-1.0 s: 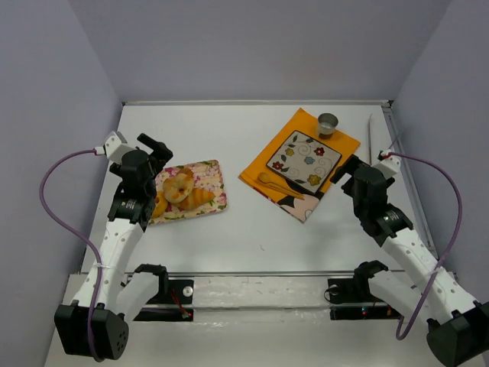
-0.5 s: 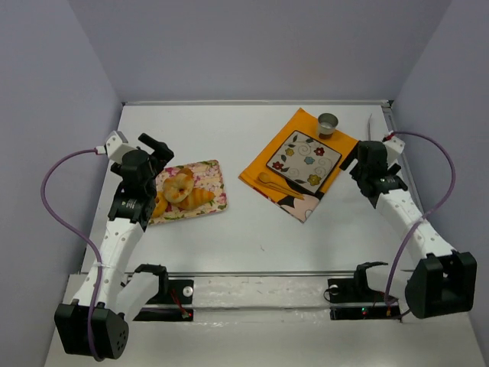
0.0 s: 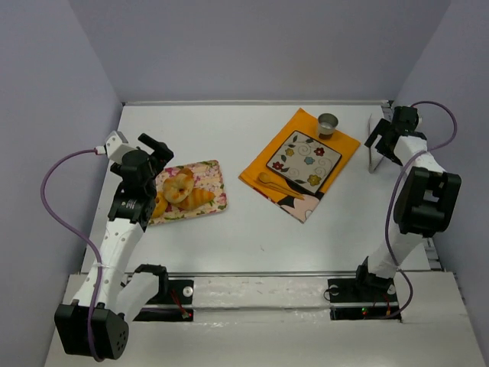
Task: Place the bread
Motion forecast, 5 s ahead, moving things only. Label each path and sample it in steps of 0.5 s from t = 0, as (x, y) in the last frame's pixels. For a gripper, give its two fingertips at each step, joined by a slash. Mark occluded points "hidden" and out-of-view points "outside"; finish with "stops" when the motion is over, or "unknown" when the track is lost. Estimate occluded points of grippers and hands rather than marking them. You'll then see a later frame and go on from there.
metal tongs: (378, 141) (378, 141) (378, 141) (383, 142) (386, 132) (313, 145) (254, 173) (224, 182) (213, 183) (230, 176) (279, 162)
golden bagel bread: (178, 187) (178, 187) (178, 187) (178, 187) (178, 187) (178, 187) (178, 187) (178, 188) (177, 187) (192, 173) (246, 140)
robot's right gripper: (372, 147)/(394, 159) (369, 152)/(391, 161) (368, 147)/(390, 156) (377, 148)/(381, 150) (381, 139)/(386, 141) (298, 150)/(307, 146) (245, 185)/(255, 180) (218, 186)/(227, 184) (211, 191)/(214, 190) (219, 181)/(221, 181) (282, 165)/(284, 165)

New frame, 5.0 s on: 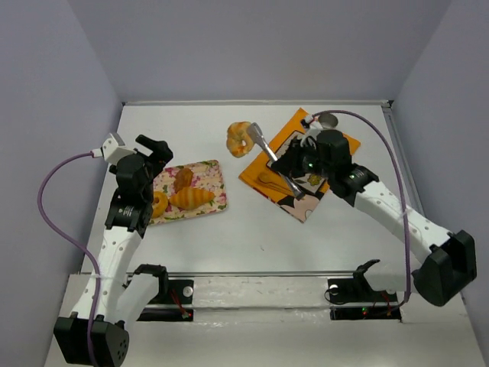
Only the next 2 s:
metal tongs: (275, 161) (322, 174) (325, 179) (343, 176) (365, 176)
golden bagel bread: (241, 139) (303, 151) (307, 164) stops
robot's right gripper: (271, 165)/(273, 165) (317, 176)/(319, 177) (318, 180)/(331, 188) (338, 175)/(350, 182) (366, 178)/(381, 187)

